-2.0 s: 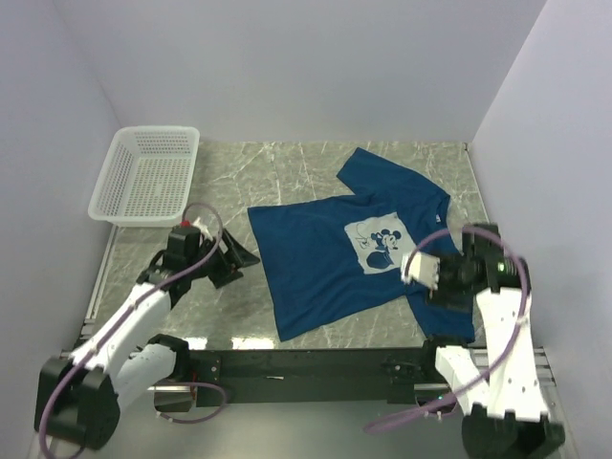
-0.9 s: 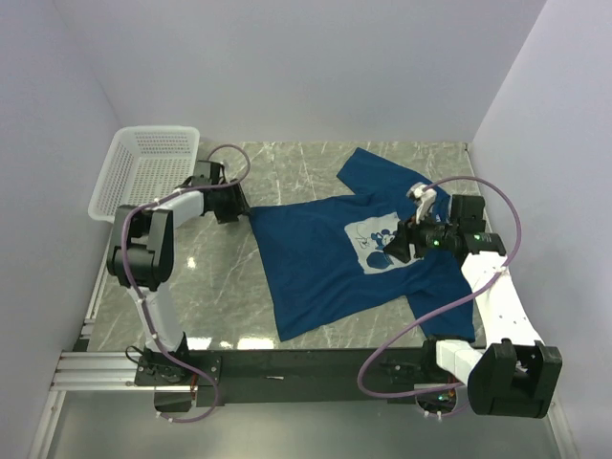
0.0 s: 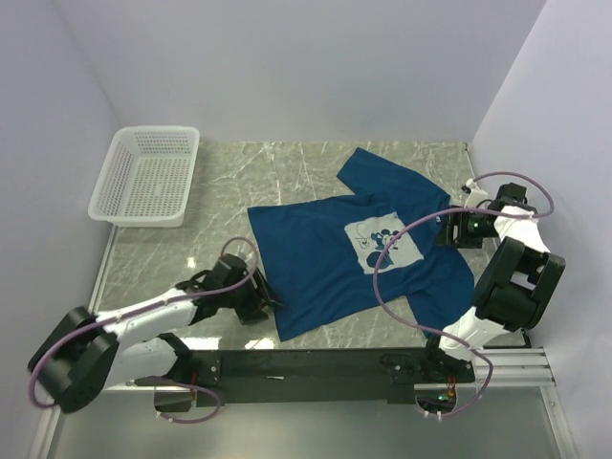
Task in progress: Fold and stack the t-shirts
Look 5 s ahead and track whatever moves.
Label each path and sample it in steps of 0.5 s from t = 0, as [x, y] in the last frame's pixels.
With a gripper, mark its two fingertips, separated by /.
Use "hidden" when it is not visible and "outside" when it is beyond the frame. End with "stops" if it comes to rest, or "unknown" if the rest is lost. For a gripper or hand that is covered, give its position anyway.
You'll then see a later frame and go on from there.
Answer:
blue t-shirt with Mickey Mouse print: [361, 247] [353, 251] [342, 256] [339, 257] [339, 257] [340, 260] [341, 264] stops
robot's left gripper: [268, 316]/[283, 304] [280, 324]/[280, 323] [232, 322]/[252, 300] [230, 239]/[248, 226] [221, 222]/[238, 212] [218, 234]/[236, 225] [220, 248]/[237, 238] [224, 255]/[241, 246] [227, 256]/[243, 245] stops
robot's right gripper: [434, 243]/[451, 245] [427, 247]/[444, 248] [425, 242]/[441, 241] [388, 198]/[400, 192] [389, 159]/[399, 156] [394, 180]/[407, 181] [404, 193]/[404, 193] [424, 236]/[425, 236] [423, 190]/[434, 191] [414, 185]/[424, 189] [414, 186]/[421, 189]

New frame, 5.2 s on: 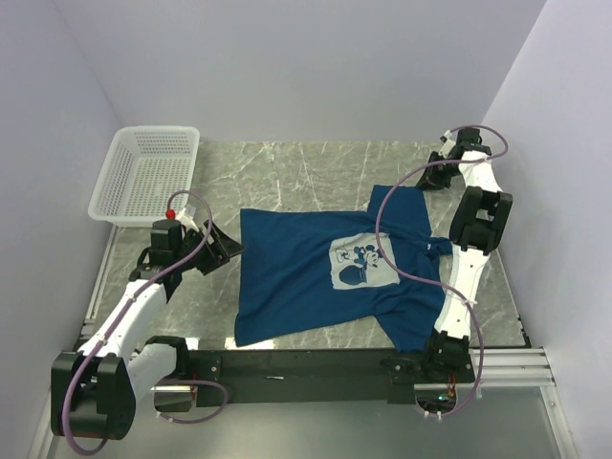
robot's left gripper: [229, 259]/[244, 248] [233, 252]/[245, 242] [235, 218]/[246, 211] [242, 208]/[249, 206] [241, 211]/[247, 209] [238, 215]/[246, 211] [246, 217]/[246, 217] [235, 205]/[244, 200] [239, 222]/[247, 217] [247, 216]/[249, 216] [247, 213]/[247, 213]

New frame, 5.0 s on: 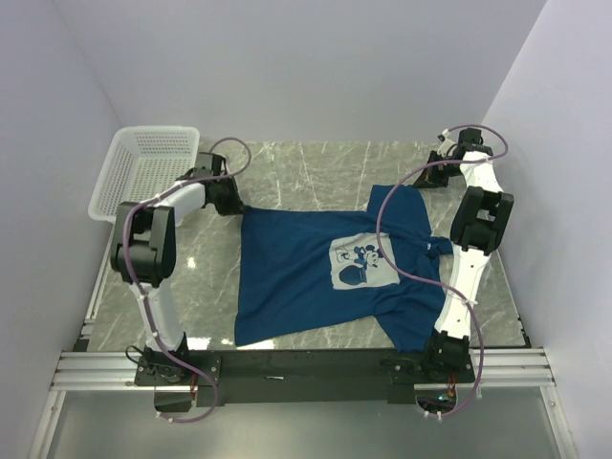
blue t-shirt with Mickey Mouse print: [342, 269] [323, 238] [341, 209] [347, 232] [329, 273] [320, 275] [319, 263] [315, 254] [314, 258] [313, 261] [311, 264]
robot's left gripper: [246, 211]/[246, 211] [219, 172]/[219, 172] [136, 110]/[136, 110] [82, 118]/[82, 118] [180, 158]/[180, 158] [226, 185]/[226, 185] [231, 158]/[231, 158] [230, 156]/[230, 156] [223, 167]/[223, 167] [224, 173]/[224, 173] [222, 177]/[222, 177]
robot's right gripper: [414, 187]/[414, 187] [410, 165]/[410, 165] [527, 75]/[527, 75] outside [481, 105]/[481, 105] [398, 159]/[398, 159] [402, 140]/[402, 140] [406, 138]/[406, 138] [405, 159]/[405, 159] [404, 178]/[404, 178] [403, 191]/[403, 191]

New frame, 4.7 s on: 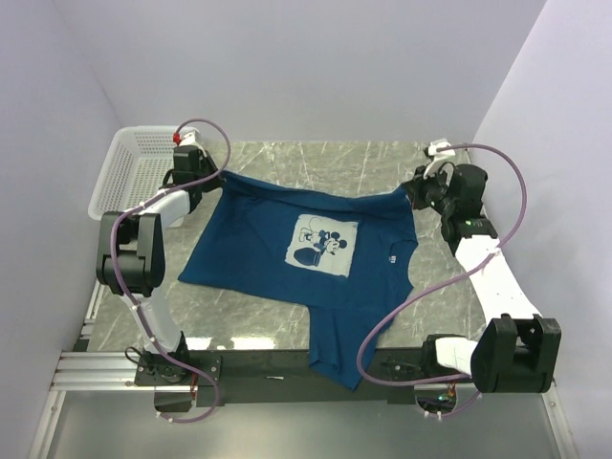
robot's left gripper: [224, 176]/[224, 176] [220, 182]/[220, 182] [211, 195]/[221, 190] [189, 179]/[209, 169] [175, 196]/[199, 185] [175, 204]/[200, 194] [173, 217]/[199, 209] [172, 222]/[199, 215] stops
robot's right gripper: [403, 184]/[403, 184] [404, 191]/[404, 191] [404, 199]/[404, 199] [404, 206]/[404, 206] [402, 216]/[402, 216] [397, 263]/[406, 251] [381, 250]/[391, 241] [374, 240]/[386, 236] [371, 242]/[375, 240] [355, 253]/[355, 253] [359, 257]/[366, 250]

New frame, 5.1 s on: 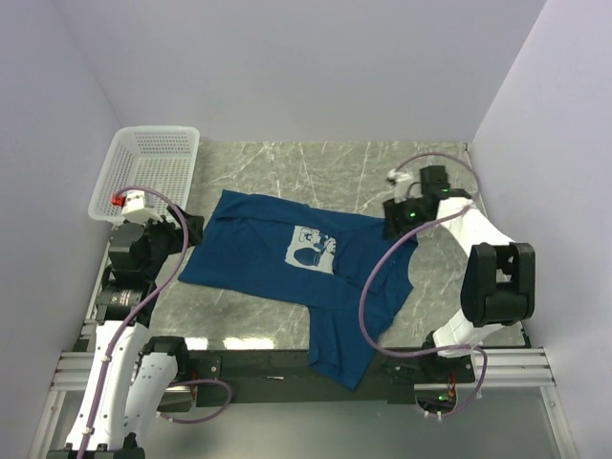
blue t-shirt with Mickey Mouse print: [310, 269] [310, 269] [310, 269] [310, 269] [310, 269] [310, 269] [317, 265] [334, 252] [351, 241] [359, 236] [359, 236]
white perforated plastic basket: [146, 176] [146, 176] [146, 176] [146, 171] [145, 166] stops
robot's left gripper: [175, 224]/[201, 217] [176, 224]/[202, 217] [186, 227]/[211, 219] [216, 241]/[226, 230] [216, 221]/[224, 212] [218, 215]/[218, 215] [218, 212]/[218, 211] [221, 200]/[226, 196] [219, 193]/[228, 187] [229, 242]/[241, 234] [242, 285]/[252, 272]
robot's right gripper: [382, 238]/[393, 233] [397, 231]/[413, 232] [404, 229]/[419, 231] [403, 228]/[410, 229] [402, 228]/[407, 229] [406, 230]/[406, 230] [415, 223]/[415, 223] [420, 198]/[420, 198] [432, 172]/[446, 171] [412, 219]/[427, 203] [410, 309]/[414, 287]

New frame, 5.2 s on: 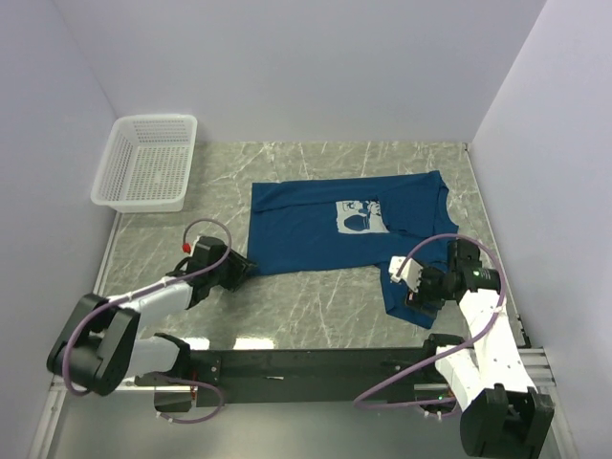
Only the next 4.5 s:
blue t-shirt with Mickey Mouse print: [359, 236] [357, 235] [355, 235] [353, 235] [348, 230] [343, 225] stops
robot's left gripper: [249, 277]/[256, 265] [245, 261]/[245, 261] [243, 268]/[243, 268] [244, 269]/[244, 269] [239, 264]/[239, 264] [234, 250]/[234, 250] [236, 264]/[237, 264] [231, 257]/[232, 256] [231, 279]/[238, 270] [239, 271]/[239, 271]
robot's right gripper: [412, 307]/[417, 285] [433, 314]/[432, 292] [436, 332]/[430, 312] [429, 312]/[429, 312] [418, 271]/[418, 271] [419, 218]/[419, 218] [421, 210]/[421, 210] [422, 212]/[422, 212] [421, 216]/[421, 216] [423, 218]/[423, 218]

